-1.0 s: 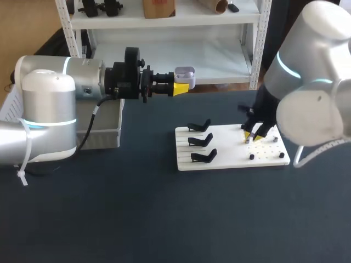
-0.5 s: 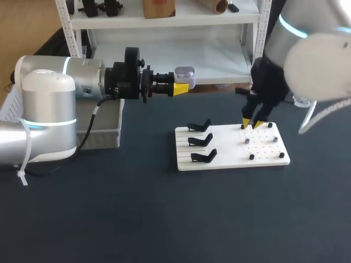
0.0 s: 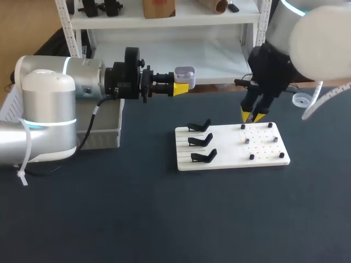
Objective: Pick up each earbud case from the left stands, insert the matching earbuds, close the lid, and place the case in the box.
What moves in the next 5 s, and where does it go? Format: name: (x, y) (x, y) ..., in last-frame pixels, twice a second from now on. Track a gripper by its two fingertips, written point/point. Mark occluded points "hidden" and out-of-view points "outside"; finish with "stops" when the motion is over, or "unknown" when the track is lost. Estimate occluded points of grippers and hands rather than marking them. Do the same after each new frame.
lavender earbud: (250, 117) (235, 98) (219, 79) (199, 65) (187, 67) (186, 69) (185, 71) (184, 72) stops
robot's right gripper: (246, 120)/(252, 120) (234, 104)/(240, 104) (214, 83)/(219, 83) (193, 67)/(199, 65) (183, 68)/(188, 66) (181, 68)/(186, 65) (182, 74)/(187, 71) (179, 72)/(184, 70) (179, 75)/(184, 72) (180, 77)/(185, 74) (177, 78)/(186, 74)

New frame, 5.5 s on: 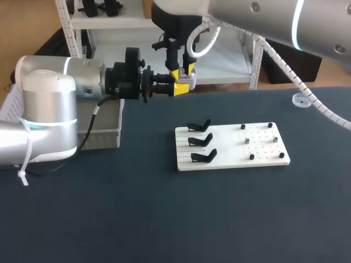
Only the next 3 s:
robot's right gripper: (178, 77)/(186, 74) (177, 78)/(187, 73) (178, 52)/(188, 49) (188, 66)/(198, 64) (186, 71)/(197, 69) (187, 69)/(199, 68) (194, 54)/(223, 58)

